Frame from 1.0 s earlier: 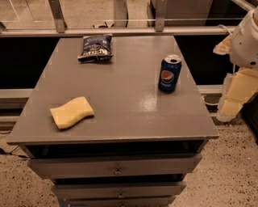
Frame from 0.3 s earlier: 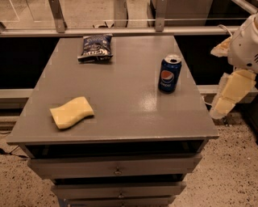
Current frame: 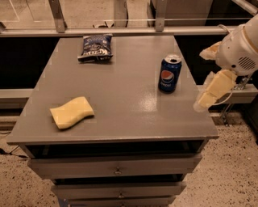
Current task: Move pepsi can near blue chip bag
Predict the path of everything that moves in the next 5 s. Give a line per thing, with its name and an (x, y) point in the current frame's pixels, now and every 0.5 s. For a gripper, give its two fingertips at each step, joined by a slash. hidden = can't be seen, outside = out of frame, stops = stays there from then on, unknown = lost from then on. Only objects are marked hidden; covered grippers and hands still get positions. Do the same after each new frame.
blue Pepsi can: (170, 74) (170, 74) (167, 73) (164, 73) (162, 71) (163, 66) (163, 65) (155, 53) (142, 34) (133, 35) (128, 39)
white gripper with yellow fingers: (197, 109)/(200, 55) (175, 99)/(183, 55) (161, 93)/(171, 56) (154, 86)/(164, 58) (154, 76)/(161, 62) (156, 71)/(162, 57) (156, 70)/(162, 56) (147, 57)/(154, 44) (134, 38)/(141, 26) (125, 39)/(132, 27) (121, 43)/(127, 32)

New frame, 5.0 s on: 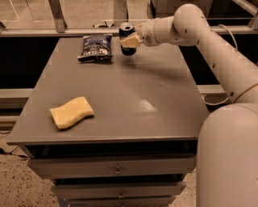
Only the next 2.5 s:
blue Pepsi can: (128, 39) (123, 42) (121, 44) stops
white gripper with yellow fingers: (121, 43)/(127, 32) (116, 45)/(122, 35) (113, 47)/(120, 36) (113, 51)/(121, 35) (116, 57)/(127, 32) (138, 59)/(151, 32)

